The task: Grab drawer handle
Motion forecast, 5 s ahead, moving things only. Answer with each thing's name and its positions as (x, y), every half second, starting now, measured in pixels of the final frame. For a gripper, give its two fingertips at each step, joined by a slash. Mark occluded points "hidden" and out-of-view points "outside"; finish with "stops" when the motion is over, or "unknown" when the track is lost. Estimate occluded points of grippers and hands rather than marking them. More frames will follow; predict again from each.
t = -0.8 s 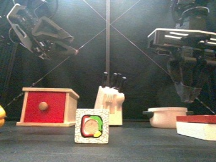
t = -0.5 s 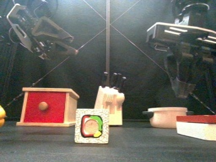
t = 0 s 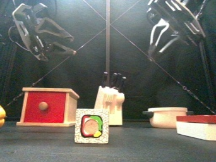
robot's left gripper: (75, 54)/(71, 37) (70, 64)/(73, 45) (64, 72)/(72, 55) (45, 88)/(56, 70) (42, 92)/(54, 73) (38, 93)/(52, 72) (40, 73)/(46, 46) (29, 76)/(37, 55) (23, 86)/(39, 72) (27, 94)/(44, 82) (28, 98)/(46, 88)
robot's right gripper: (149, 53)/(157, 60) (115, 40)/(118, 47) (95, 53)/(97, 59) (81, 59)/(84, 64) (68, 67)/(71, 72) (68, 73)/(72, 78) (71, 78)/(75, 83) (72, 80)/(76, 85) (72, 80)/(76, 84) (71, 78)/(74, 82) (72, 87)/(75, 91)

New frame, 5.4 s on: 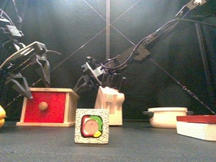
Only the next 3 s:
robot's left gripper: (32, 98)/(49, 87) (29, 107)/(49, 97) (26, 102)/(47, 96) (30, 103)/(51, 99) (30, 105)/(51, 101) (34, 107)/(55, 102) (33, 110)/(53, 107)

